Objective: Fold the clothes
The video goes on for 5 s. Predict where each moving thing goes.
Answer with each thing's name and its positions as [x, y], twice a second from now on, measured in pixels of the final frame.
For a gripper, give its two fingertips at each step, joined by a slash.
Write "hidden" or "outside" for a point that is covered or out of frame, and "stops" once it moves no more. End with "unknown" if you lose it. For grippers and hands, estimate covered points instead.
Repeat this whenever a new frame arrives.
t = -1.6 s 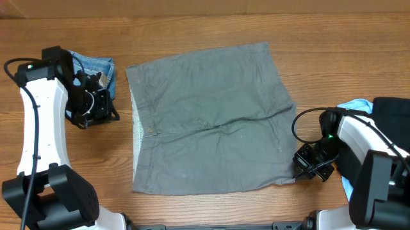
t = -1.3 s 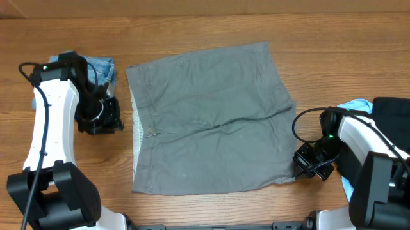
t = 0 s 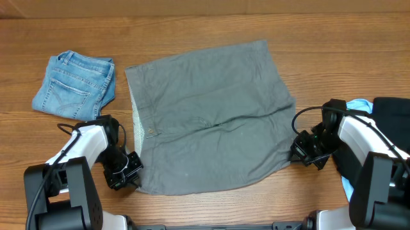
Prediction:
gray shorts: [208, 121] [211, 120] [215, 119] [212, 111] [209, 105] [206, 106] [209, 107] [222, 109] stops
robot's left gripper: [139, 186]/[140, 186] [137, 169]/[137, 169] [132, 177]/[132, 177] [119, 131]/[119, 131] [114, 106]/[117, 104] [101, 105]/[113, 99] [138, 140]/[146, 138] [152, 143]/[152, 143] [155, 129]/[155, 129] stops
robot's right gripper: [290, 161]/[290, 161] [296, 156]/[296, 156] [329, 128]/[329, 128] [314, 69]/[314, 69] [276, 49]/[287, 58] [297, 80]/[313, 93] [288, 110]/[288, 110] [303, 107]/[310, 112] [272, 80]/[272, 80] [235, 44]/[235, 44] [253, 73]/[253, 73]

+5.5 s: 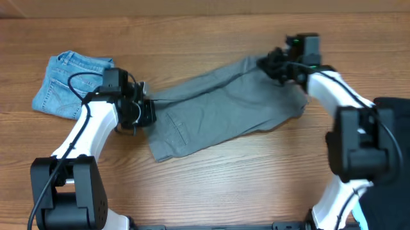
gray shorts: [223, 107] [223, 107] [211, 107] [217, 109] [223, 111] [212, 113] [205, 117] [204, 121] [204, 121] [208, 120] [219, 120]
robot's left gripper: [155, 118]/[156, 117] [188, 96]/[188, 96] [149, 85]/[150, 85] [136, 94]/[139, 94] [157, 145]/[164, 143] [135, 134]/[135, 134] [129, 131]/[129, 131] [118, 139]/[126, 136] [120, 110]/[133, 106] [126, 113]/[138, 109] [147, 105]/[152, 104]
robot's right gripper: [259, 64]/[259, 64] [254, 101]/[254, 102] [248, 122]/[248, 122] [253, 131]/[254, 132] [309, 107]/[325, 121] [295, 128]/[299, 132] [291, 145]/[291, 146] [298, 128]/[307, 137] [268, 79]/[279, 81] [286, 87]/[286, 87] [293, 94]/[293, 94]

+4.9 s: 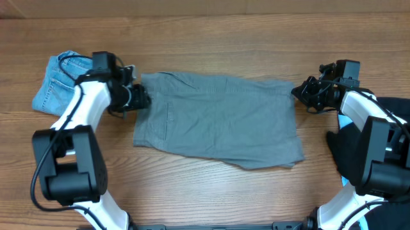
gray shorts: [219, 119] [219, 123] [219, 123] [217, 123] [211, 125] [210, 125] [210, 125] [210, 125] [217, 125] [238, 125] [247, 125]
robot's left gripper: [137, 104]/[151, 102] [135, 110]/[139, 109] [176, 100]/[176, 100] [168, 128]/[168, 128] [162, 104]/[162, 104] [185, 96]/[185, 96] [155, 105]/[155, 105] [155, 99]/[156, 99] [177, 144]/[178, 144] [150, 146]/[150, 146] [161, 138]/[177, 134]
robot's right gripper: [293, 92]/[293, 92] [292, 98]/[299, 104] [273, 120]/[274, 121] [278, 165]/[278, 165] [278, 122]/[278, 122] [217, 106]/[217, 106] [257, 101]/[257, 101] [266, 104]/[267, 105] [209, 149]/[209, 149] [263, 155]/[263, 155] [265, 155]/[265, 155]

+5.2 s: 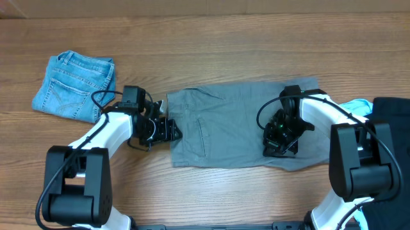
gray shorts: [247, 125] [250, 125] [201, 122] [189, 120] [198, 125] [202, 124] [210, 123] [213, 124] [213, 123] [216, 121] [216, 120]
robot's left gripper: [166, 140]/[181, 136] [190, 137]/[190, 137] [125, 116]/[126, 115] [165, 107]/[165, 107] [198, 117]/[199, 117] [198, 108]/[199, 108] [218, 105]/[218, 105] [211, 110]/[234, 111] [180, 101]/[195, 103] [184, 142]/[194, 143] [180, 152]/[188, 153]
robot's right gripper: [265, 155]/[265, 155] [265, 155]/[265, 155] [267, 127]/[267, 127] [267, 126]/[267, 127] [265, 122]/[265, 122] [239, 151]/[239, 151] [237, 153]/[237, 153] [237, 155]/[237, 155] [253, 125]/[258, 128] [243, 123]/[243, 124] [268, 116]/[276, 121]

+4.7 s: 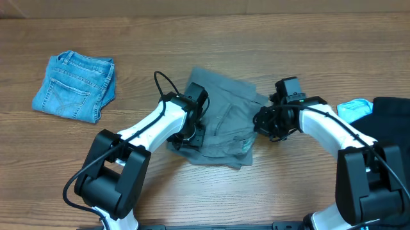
robot's left gripper: [186, 145]/[195, 146] [182, 131]/[200, 134] [182, 113]/[194, 115] [187, 126]/[196, 126] [185, 139]/[193, 139] [158, 110]/[185, 107] [182, 132]/[185, 131] [175, 144]/[183, 141] [159, 101]/[180, 98] [169, 108]/[186, 104] [199, 114]/[200, 114]
robot's right gripper: [257, 129]/[258, 130] [253, 123]/[264, 128] [248, 170]/[248, 171] [253, 105]/[253, 105] [263, 108]/[263, 108] [258, 118]/[260, 118] [243, 161]/[244, 161] [256, 158]/[257, 158] [235, 138]/[237, 140] [237, 147]/[238, 148] [238, 148]/[238, 149]

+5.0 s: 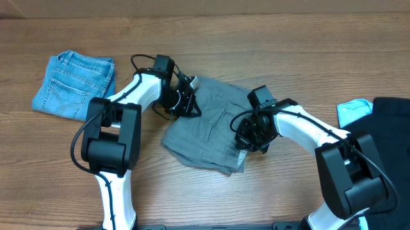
gray shorts: [211, 125] [173, 89] [98, 59] [85, 72] stops
robot's left gripper: [199, 114]/[200, 114] [159, 76]/[160, 76] [76, 43]/[76, 43] [45, 84]/[56, 70] [32, 63]/[33, 62] [77, 93]/[78, 92] [48, 57]/[70, 53] [83, 138]/[128, 141] [78, 134]/[124, 136] stops
robot's right gripper: [238, 148]/[238, 149] [245, 142]/[246, 142] [249, 147]/[249, 148] [249, 149]/[250, 150] [249, 148]/[250, 149] [248, 149]/[249, 150] [251, 131]/[251, 132] [279, 94]/[314, 92] [279, 105]/[315, 104] [323, 83]/[365, 83] [315, 129]/[351, 131]

